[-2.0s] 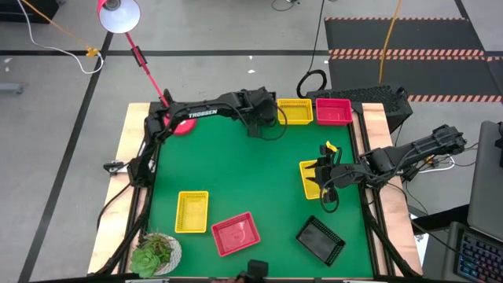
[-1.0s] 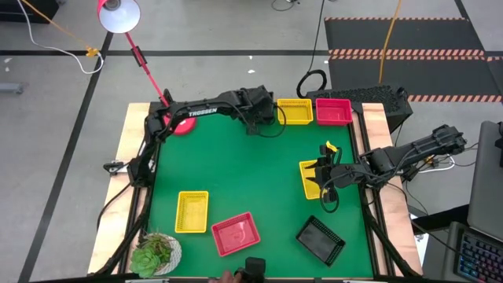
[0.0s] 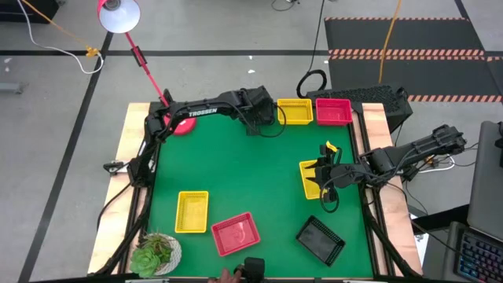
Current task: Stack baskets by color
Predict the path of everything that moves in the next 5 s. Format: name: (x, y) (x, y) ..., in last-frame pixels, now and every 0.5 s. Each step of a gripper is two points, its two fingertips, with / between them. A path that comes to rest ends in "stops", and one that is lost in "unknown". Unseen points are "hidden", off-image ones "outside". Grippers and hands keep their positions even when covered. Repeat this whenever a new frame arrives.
robot's left gripper: (258, 111)/(259, 117) (254, 104)/(257, 112) (254, 128)/(256, 137) (236, 128)/(239, 137) (230, 131)/(232, 139) stops
robot's right gripper: (306, 176)/(305, 168) (305, 176)/(305, 168) (304, 175)/(305, 166) (296, 166)/(299, 158) (289, 176)/(294, 168) (299, 178)/(306, 172) (299, 183)/(307, 177) (300, 181)/(306, 177) (304, 183)/(306, 180) (310, 185)/(312, 183) (316, 185)/(317, 184)

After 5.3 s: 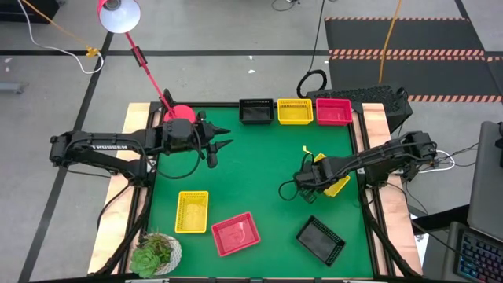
yellow basket: (327, 175) (317, 162) (307, 148) (302, 131) (300, 111) (298, 95) (298, 93) (298, 100) (296, 105) stops
robot's right gripper: (317, 184)/(317, 184) (307, 175)/(307, 175) (304, 162)/(304, 162) (302, 142)/(302, 142) (300, 123)/(300, 123) (300, 105)/(300, 105) (296, 105)/(297, 105) (296, 111)/(296, 111) (295, 115)/(295, 115) stops

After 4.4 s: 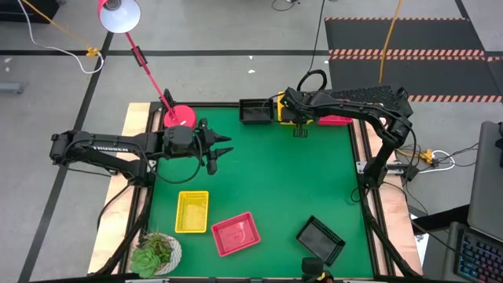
robot's left gripper: (231, 140)/(233, 148) (231, 140)/(233, 148) (231, 140)/(233, 148) (231, 140)/(233, 149) (231, 140)/(233, 149) (232, 145)/(234, 154) (227, 156)/(228, 166) (226, 163)/(227, 173) stops
robot's right gripper: (295, 116)/(295, 116) (294, 117)/(294, 116) (294, 118)/(294, 114) (295, 118)/(296, 111) (292, 122)/(294, 113) (299, 137)/(303, 128) (302, 171)/(304, 161) (301, 194)/(300, 183) (313, 224)/(311, 213) (340, 260)/(335, 249) (339, 260)/(335, 253)

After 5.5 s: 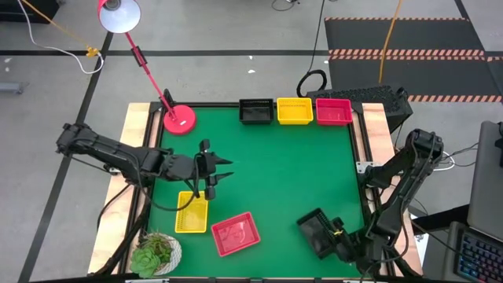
black basket: (320, 233) (303, 221) (291, 199) (288, 191) (288, 191) (287, 191) (286, 191) (285, 192) (285, 180) (276, 153) (269, 132)
robot's left gripper: (233, 163)/(234, 172) (239, 167)/(239, 177) (255, 183)/(253, 193) (275, 193)/(271, 207) (278, 193)/(274, 204) (277, 196)/(275, 201) (277, 198)/(274, 203) (277, 201)/(276, 202) (278, 194)/(278, 195) (272, 165)/(272, 166) (262, 135)/(262, 136)
robot's right gripper: (334, 254)/(334, 253) (322, 241)/(322, 240) (306, 209)/(306, 209) (303, 205)/(303, 205) (302, 206)/(302, 206) (302, 206)/(302, 205) (300, 205)/(300, 205) (301, 205)/(301, 205) (294, 206)/(292, 197) (297, 209)/(295, 196) (300, 211)/(298, 198)

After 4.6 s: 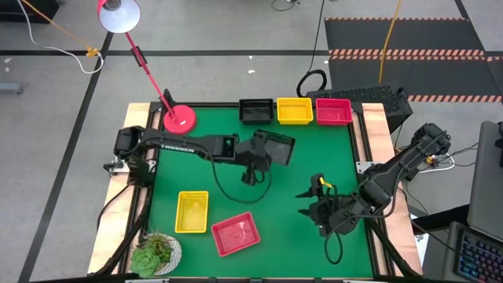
black basket: (274, 147) (268, 128) (262, 110) (258, 99) (258, 100) (258, 102) stops
robot's left gripper: (270, 160)/(269, 161) (261, 128)/(261, 129) (255, 113)/(256, 114) stops

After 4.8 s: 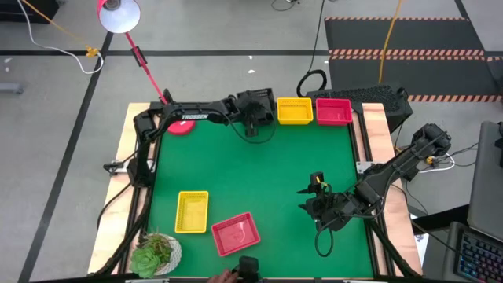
pink basket: (236, 233) (236, 233) (236, 233) (236, 233) (236, 233) (236, 233) (236, 233) (234, 231) (235, 229) (254, 205) (284, 165)
robot's left gripper: (259, 113)/(259, 114) (259, 116)/(259, 116) (259, 115)/(259, 118) (255, 114)/(256, 118) (251, 140)/(252, 144) (237, 136)/(238, 140) stops
robot's right gripper: (298, 205)/(297, 193) (298, 205)/(297, 193) (298, 205)/(297, 193) (298, 205)/(297, 193) (287, 214)/(287, 201) (265, 233)/(262, 221) (246, 251)/(243, 239) (245, 251)/(241, 240) (245, 241)/(244, 240) (263, 224)/(263, 223) (290, 182)/(290, 182)

